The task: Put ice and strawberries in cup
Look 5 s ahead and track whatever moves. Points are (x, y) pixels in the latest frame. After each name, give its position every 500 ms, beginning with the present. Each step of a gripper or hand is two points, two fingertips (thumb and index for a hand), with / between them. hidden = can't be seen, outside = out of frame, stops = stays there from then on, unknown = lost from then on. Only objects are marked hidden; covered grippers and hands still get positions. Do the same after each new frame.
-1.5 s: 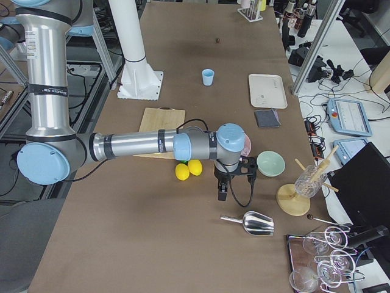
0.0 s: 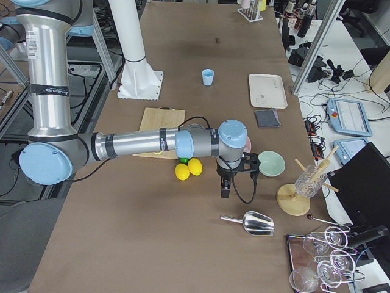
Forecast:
robot's right gripper: (225, 174)/(224, 195) (226, 173)/(226, 193) (226, 173)/(226, 193) (226, 173)/(224, 193) (226, 172)/(225, 192) (234, 157)/(236, 176) (236, 144)/(239, 159) (234, 136)/(237, 150) (230, 134)/(233, 147) (229, 136)/(232, 147) (227, 141)/(230, 151)

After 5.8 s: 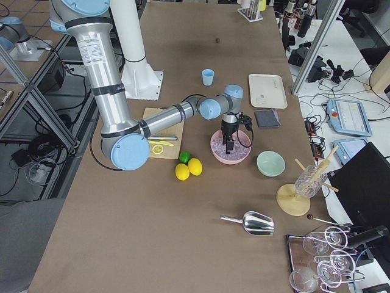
clear ice cube: (228, 151) (231, 146) (234, 140) (236, 135) (234, 106) (230, 84) (222, 80) (214, 76) (208, 73) hidden hidden
robot's right gripper: (224, 144)/(227, 154) (225, 146)/(226, 152) (226, 145)/(228, 150) (234, 132)/(236, 137) (238, 101)/(239, 107) (223, 69)/(222, 75) (211, 64)/(210, 69) (212, 66)/(211, 71) (212, 65)/(210, 72) (211, 59)/(209, 70) (228, 73)/(228, 84)

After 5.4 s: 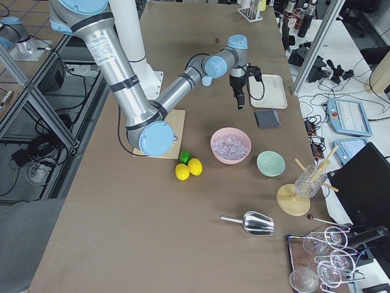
clear ice cube: (225, 148) (225, 148) (225, 148) (225, 148) (225, 148) (225, 148) (224, 148) (223, 148) (223, 148) (223, 148) (224, 124)
robot's right gripper: (236, 97)/(240, 108) (233, 119)/(239, 132) (231, 126)/(237, 139) (229, 130)/(233, 140) (229, 134)/(234, 142) (226, 140)/(232, 149) (224, 143)/(229, 151) (222, 144)/(227, 153) (221, 144)/(225, 152) (221, 146)/(224, 151) (227, 141)/(230, 146)

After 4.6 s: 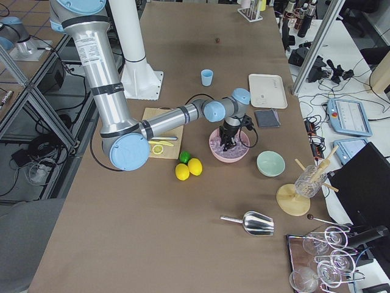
clear ice cube: (223, 148) (224, 121) (225, 93) (221, 77) (212, 73) (205, 70) hidden hidden hidden hidden hidden
robot's left gripper: outside/(231, 4) outside/(231, 4) outside/(231, 4) outside/(231, 4) outside/(230, 4) outside/(231, 4) outside/(231, 4) outside/(231, 4) (239, 0)/(235, 6) (238, 11)/(235, 16) (230, 20)/(227, 24)
robot's right gripper: (222, 146)/(224, 151) (228, 139)/(231, 144) (232, 95)/(233, 100) (211, 64)/(211, 68) (207, 66)/(206, 70) (206, 67)/(206, 71) (208, 65)/(206, 71) (211, 57)/(208, 68) (215, 59)/(212, 72) (225, 76)/(225, 89) (229, 87)/(229, 101)

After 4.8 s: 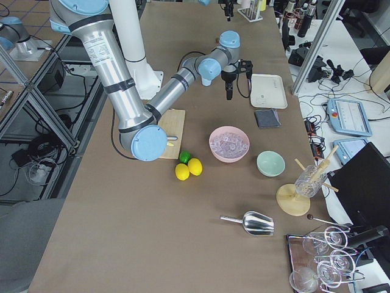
small red strawberry: (218, 40) (218, 40) (218, 40) (218, 40) (218, 40) (221, 39) (232, 33) (237, 34) (214, 53) hidden hidden
human hand: outside outside outside outside outside (373, 30)/(371, 33) (355, 31)/(352, 34) (355, 32)/(352, 34) outside outside outside
robot's left gripper: (232, 17)/(229, 21) (228, 24)/(224, 30) (222, 31)/(219, 36) (220, 35)/(217, 40) (220, 37)/(216, 42) (219, 40)/(218, 42) (232, 33)/(231, 35) (238, 34)/(238, 35) (217, 58)/(217, 60) (213, 67)/(213, 69) (212, 68)/(211, 70)

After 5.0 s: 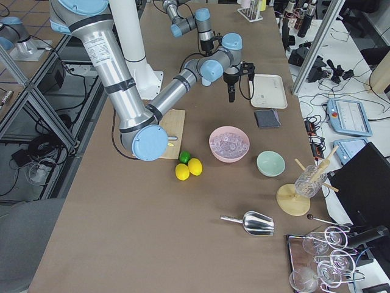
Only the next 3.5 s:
robot's left gripper: (212, 68)/(211, 70) (210, 68)/(209, 72) (223, 59)/(221, 65) (242, 39)/(240, 46) (241, 2)/(238, 8) outside outside outside
robot's right gripper: (230, 88)/(231, 101) (230, 88)/(231, 101) (231, 89)/(231, 102) (233, 93)/(234, 106) (234, 123)/(237, 139) (227, 174)/(229, 195) (224, 182)/(225, 204) (226, 182)/(227, 204)

